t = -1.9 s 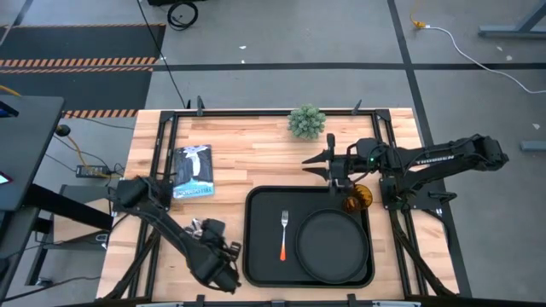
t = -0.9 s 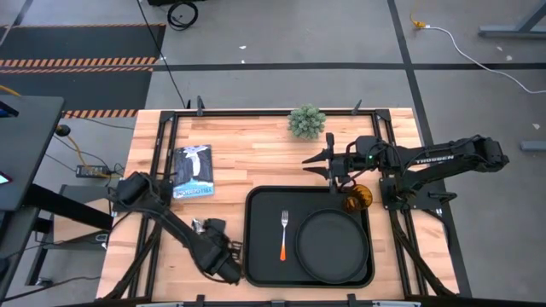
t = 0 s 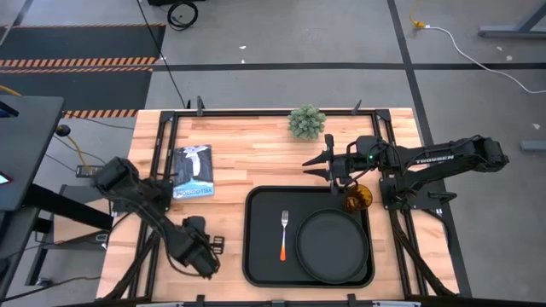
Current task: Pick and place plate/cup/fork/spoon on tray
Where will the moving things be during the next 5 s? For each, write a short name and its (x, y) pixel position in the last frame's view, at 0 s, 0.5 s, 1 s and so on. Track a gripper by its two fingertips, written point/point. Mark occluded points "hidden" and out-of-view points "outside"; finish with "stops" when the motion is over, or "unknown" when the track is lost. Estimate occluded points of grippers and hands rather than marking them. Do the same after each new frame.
spoon with light orange handle: hidden hidden (200, 245) (200, 245) (202, 244) (214, 239) (233, 234) (250, 231) (264, 230) (270, 229) (268, 233)
robot's left gripper: (201, 243)/(204, 243) (200, 245)/(209, 245) (196, 244)/(204, 244) (200, 245)/(206, 245) (203, 243)/(206, 243) (214, 239)/(217, 239) (236, 232)/(239, 232) (251, 230)/(253, 230) (263, 226)/(266, 226) (271, 227)/(273, 227) (270, 231)/(272, 231)

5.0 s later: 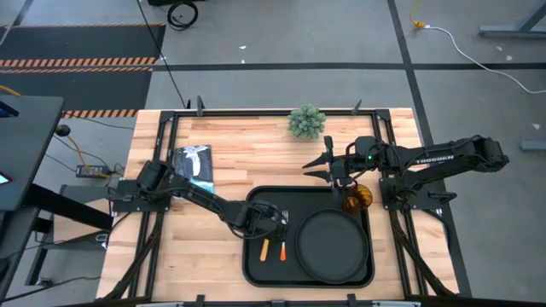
robot's left gripper: (270, 231)/(272, 231) (269, 232)/(275, 234) (269, 228)/(276, 230) (274, 220)/(280, 225) (290, 219)/(294, 226) (293, 205)/(297, 212) (292, 206)/(295, 213) (288, 205)/(291, 212) (286, 205)/(289, 212) (287, 205)/(290, 212) (282, 201)/(285, 209)

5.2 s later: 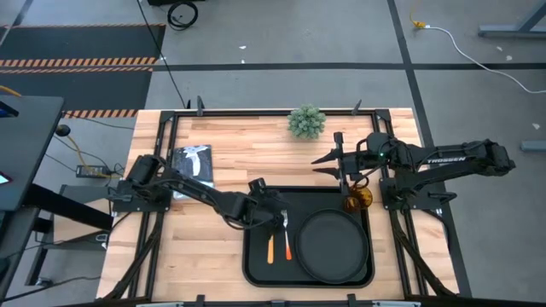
robot's left gripper: (278, 197)/(281, 204) (266, 178)/(268, 186) (269, 150)/(270, 158) (241, 148)/(242, 155) (229, 165)/(231, 171) (212, 177)/(213, 180) (208, 175)/(208, 175) (202, 168)/(202, 168) (206, 178)/(206, 178) (210, 186)/(210, 186) (211, 187)/(211, 187)
robot's right gripper: (313, 170)/(312, 164) (313, 159)/(313, 153) (317, 130)/(318, 124) (327, 127)/(329, 122) (339, 136)/(340, 131) (349, 136)/(350, 132) (348, 142)/(349, 138) (348, 141)/(348, 137) stops

